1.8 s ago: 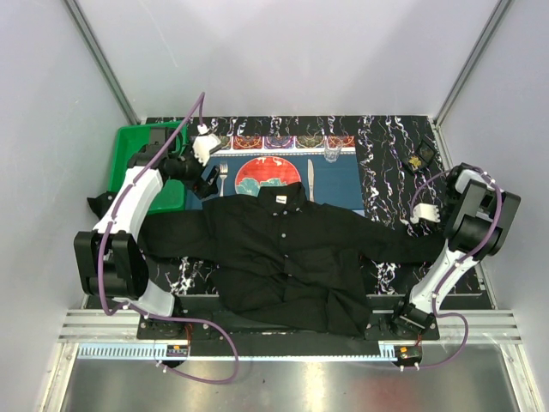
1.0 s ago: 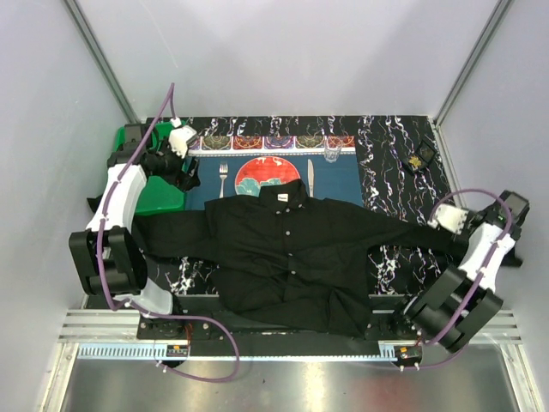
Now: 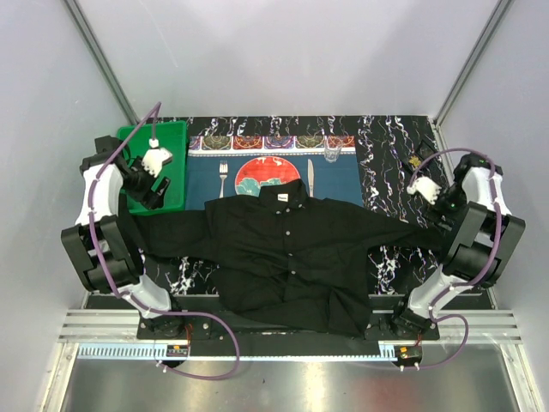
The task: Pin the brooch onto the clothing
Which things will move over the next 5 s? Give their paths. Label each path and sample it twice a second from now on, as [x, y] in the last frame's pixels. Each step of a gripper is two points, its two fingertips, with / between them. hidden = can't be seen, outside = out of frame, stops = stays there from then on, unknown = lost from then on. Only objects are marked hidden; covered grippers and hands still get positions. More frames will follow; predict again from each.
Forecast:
left gripper: [154, 209]/[169, 184] [172, 202]/[186, 179] [190, 196]/[204, 173] [208, 190]/[221, 168] [230, 187]/[242, 167] [254, 185]/[266, 167] [266, 187]/[280, 169] [272, 189]/[286, 173] [269, 189]/[279, 182] [265, 192]/[271, 189] [265, 190]/[270, 188]
right gripper: [431, 219]/[449, 228] [389, 199]/[406, 205] [347, 179]/[364, 181] [305, 159]/[321, 157] [297, 177]/[316, 171] [293, 187]/[312, 186] [295, 188]/[313, 187] [296, 189]/[313, 188] [301, 195]/[314, 193] [308, 203]/[317, 202] [312, 202]/[324, 201]

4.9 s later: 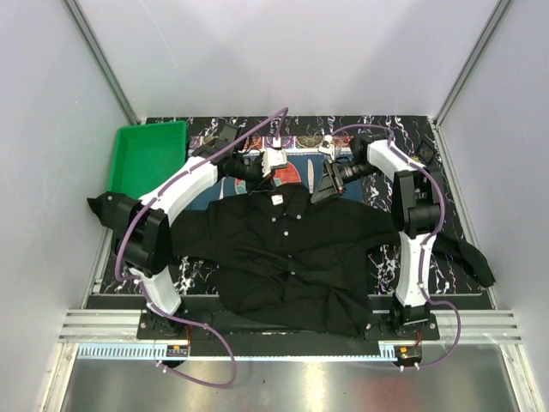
black button-up shirt: [288, 251] [288, 251] [288, 251] [288, 251] [288, 251] [288, 251] [288, 251] [288, 251] [288, 251] [288, 249] [290, 238]
left gripper: [265, 190]/[270, 188] [267, 190]/[272, 187] [263, 191]/[269, 188] [246, 195]/[257, 189] [232, 198]/[247, 191] [232, 197]/[243, 192] [236, 196]/[244, 191] [215, 197]/[228, 190] [218, 201]/[231, 194] [224, 197]/[229, 195] [223, 176]/[228, 173]
right gripper: [311, 203]/[323, 202] [315, 196]/[332, 193] [320, 203]/[338, 198] [322, 203]/[340, 198] [323, 203]/[341, 198] [323, 203]/[341, 198] [323, 203]/[341, 198] [323, 203]/[341, 198] [323, 203]/[341, 198] [325, 202]/[342, 197] [331, 184]/[345, 181]

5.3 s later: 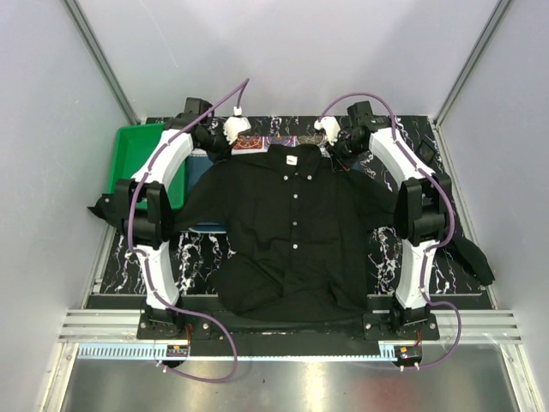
left gripper: [222, 161]/[227, 158] [230, 158]/[238, 152] [208, 187]/[226, 174] [195, 230]/[218, 221] [193, 231]/[214, 218] [185, 205]/[202, 184] [186, 205]/[202, 184] [186, 205]/[202, 184] [186, 205]/[202, 185] [186, 203]/[202, 184] [182, 204]/[198, 186]
right gripper: [335, 171]/[347, 169] [333, 161]/[345, 164] [333, 186]/[351, 188] [338, 242]/[357, 231] [327, 274]/[350, 270] [313, 286]/[340, 297] [333, 308]/[357, 306] [340, 320]/[364, 308] [309, 264]/[331, 271] [305, 255]/[322, 271] [300, 257]/[317, 272]

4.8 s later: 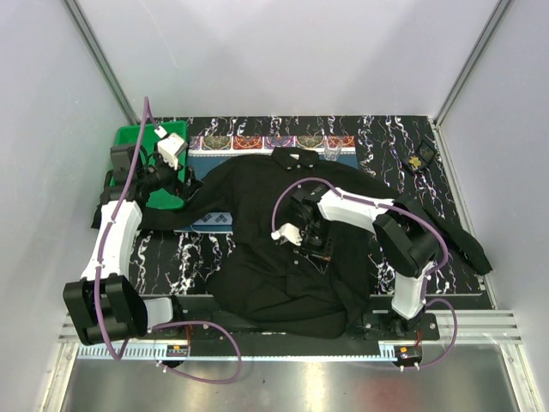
left gripper: [186, 203]/[202, 184] [171, 208]/[189, 191] [156, 213]/[176, 198] [142, 216]/[163, 202] [134, 208]/[154, 195] [133, 207]/[154, 193] [132, 205]/[154, 191] [132, 205]/[154, 191] [132, 206]/[154, 193] [132, 208]/[153, 194] [125, 210]/[144, 197]
right gripper: [307, 257]/[324, 274] [284, 256]/[301, 267] [260, 254]/[279, 259] [236, 260]/[255, 259] [214, 291]/[230, 288] [214, 293]/[233, 289] [214, 295]/[235, 290] [216, 297]/[236, 293] [220, 297]/[238, 294] [221, 297]/[240, 290] [222, 288]/[247, 276]

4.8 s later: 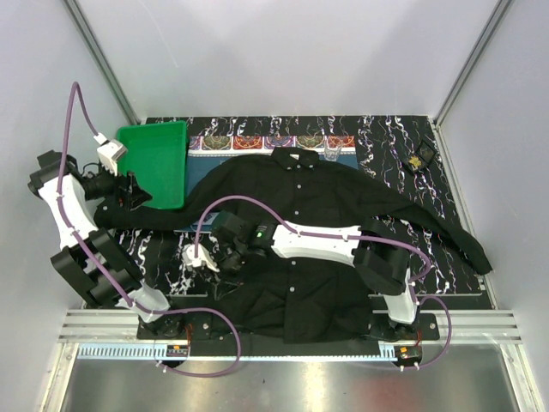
left gripper: [131, 210]/[152, 197] [110, 209]/[125, 197] [112, 200]/[129, 178] [129, 200]/[142, 175] [147, 200]/[156, 172] [151, 205]/[159, 183] [146, 196]/[155, 172] [164, 202]/[172, 171] [170, 206]/[178, 180] [164, 207]/[173, 190] [169, 207]/[175, 177]
right gripper: [217, 299]/[242, 284] [233, 266]/[258, 257] [255, 250]/[281, 244] [261, 250]/[286, 244] [267, 251]/[290, 244] [271, 250]/[294, 242] [272, 249]/[295, 241] [273, 249]/[295, 241] [274, 250]/[296, 241] [276, 251]/[298, 242] [279, 254]/[301, 244]

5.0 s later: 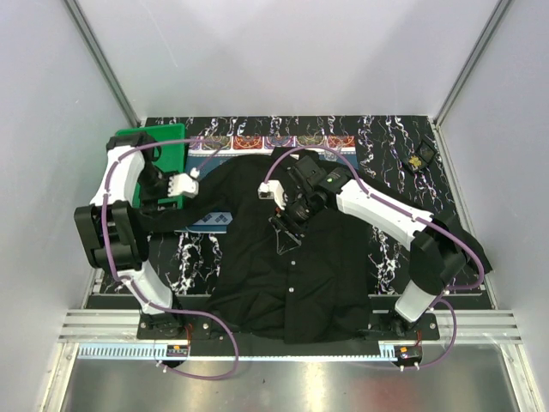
left gripper: [170, 207]/[175, 176] [170, 206]/[176, 183] [164, 206]/[173, 190] [170, 249]/[177, 229] [152, 233]/[166, 212] [157, 191]/[175, 165] [185, 153]/[191, 121] [191, 152]/[194, 118] stops
right gripper: [279, 254]/[301, 245] [280, 255]/[301, 245] [280, 254]/[303, 245] [283, 255]/[304, 245] [290, 249]/[311, 240] [331, 205]/[351, 201] [417, 164]/[428, 164] [413, 159]/[424, 164] [407, 167]/[419, 170] stops

